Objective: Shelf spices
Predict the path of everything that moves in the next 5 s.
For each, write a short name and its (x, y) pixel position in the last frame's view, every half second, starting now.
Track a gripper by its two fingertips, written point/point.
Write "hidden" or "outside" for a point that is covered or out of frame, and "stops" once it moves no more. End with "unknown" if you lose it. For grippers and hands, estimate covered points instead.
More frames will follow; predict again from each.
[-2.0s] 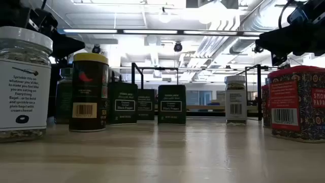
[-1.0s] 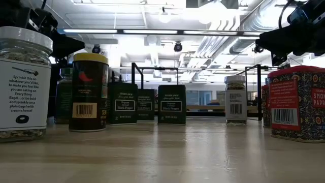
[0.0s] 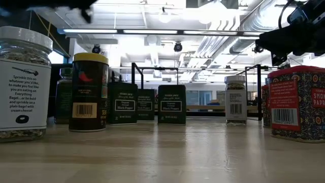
green black pepper tin: (172, 105) (172, 105) (172, 105) (174, 101) (168, 75) (160, 84) (155, 93) (154, 95) stops
robot's left gripper: outside (178, 48)/(174, 42) (176, 92)/(173, 94) (177, 92)/(177, 92) (174, 61)/(174, 61) (161, 79)/(161, 79) (157, 90)/(157, 91) (156, 90)/(155, 92) (160, 72)/(161, 72) (156, 64)/(155, 63) (141, 89)/(141, 88)

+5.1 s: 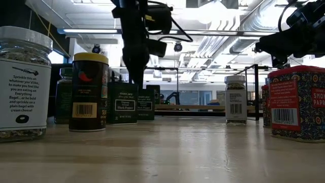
green black pepper tin: (144, 105) (144, 105) (153, 92) (155, 79) (152, 86) (151, 91) stops
robot's left gripper: (141, 92)/(140, 92) (144, 96)/(144, 97) (151, 87)/(151, 87) (157, 70)/(157, 70) (154, 79)/(154, 80) (153, 81)/(153, 83) (154, 77)/(153, 80) (154, 80)/(154, 80) (151, 91)/(151, 91) stops

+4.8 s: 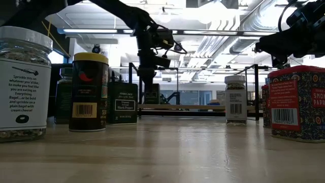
green black pepper tin: (123, 103) (123, 103) (123, 103) (123, 103) (123, 103) (123, 103) (129, 99) (155, 77) (156, 72) (152, 83) (151, 90)
robot's left gripper: (151, 92)/(151, 92) (154, 93)/(154, 93) (158, 91)/(158, 91) (159, 60)/(159, 60) (140, 49)/(143, 48) (112, 86)/(125, 86) (121, 94)/(128, 94) (149, 76)/(153, 74) (158, 63)/(160, 62) (153, 81)/(153, 82) (153, 83)/(152, 85)

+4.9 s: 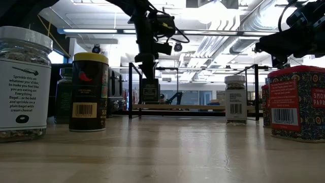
robot's left gripper: (154, 83)/(152, 84) (155, 81)/(154, 83) (155, 80)/(154, 82) (156, 77)/(155, 80) (157, 82)/(156, 83) (154, 90)/(154, 90) (157, 89)/(157, 89) (156, 87)/(156, 87) (176, 47)/(176, 47) (152, 19)/(152, 19) (130, 23)/(130, 23)
robot's right gripper: (259, 42)/(255, 46) (259, 42)/(255, 46) (259, 42)/(255, 46) (259, 42)/(255, 46) (259, 42)/(255, 46) (259, 42)/(256, 46) (259, 42)/(255, 46) (259, 42)/(255, 46) (259, 42)/(255, 46) (258, 28)/(255, 34) (253, 20)/(251, 25)

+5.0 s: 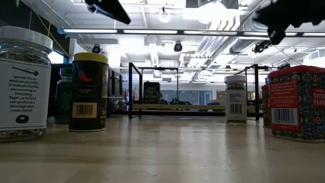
green-lidded spice jar: (273, 100) (273, 100) (273, 100) (264, 84) (233, 58) (197, 70) (179, 85) (174, 89) (172, 91) stops
robot's left gripper: (130, 23)/(130, 23) (124, 27)/(124, 27) (124, 27)/(124, 27) (124, 27)/(124, 27) (122, 22)/(122, 22) stops
robot's right gripper: (253, 20)/(251, 25) (278, 57)/(271, 62) (279, 81)/(273, 86) (276, 80)/(272, 83) (232, 38)/(231, 43) (194, 63)/(199, 67) (170, 76)/(178, 80) (174, 81)/(182, 84) (166, 82)/(178, 87) (170, 67)/(179, 72) (196, 84)/(204, 81)

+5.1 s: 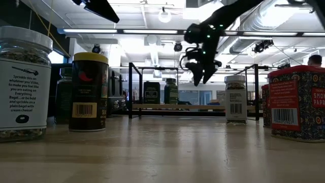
robot's left gripper: (120, 20)/(120, 20) (120, 20)/(120, 20) (120, 19)/(120, 19) (120, 19)/(120, 19) (120, 19)/(120, 19) (120, 19)/(120, 19) (120, 20)/(120, 20) (120, 20)/(120, 20) (85, 51)/(82, 49) (77, 68)/(62, 63) (81, 89)/(69, 86)
robot's right gripper: (195, 85)/(202, 82) (184, 87)/(191, 87) (180, 96)/(180, 96) (176, 95)/(176, 95) (174, 94)/(174, 94) (172, 91)/(172, 91) (174, 90)/(174, 90) (174, 86)/(174, 86) (179, 54)/(179, 54) (203, 56)/(203, 56) (203, 51)/(203, 51)

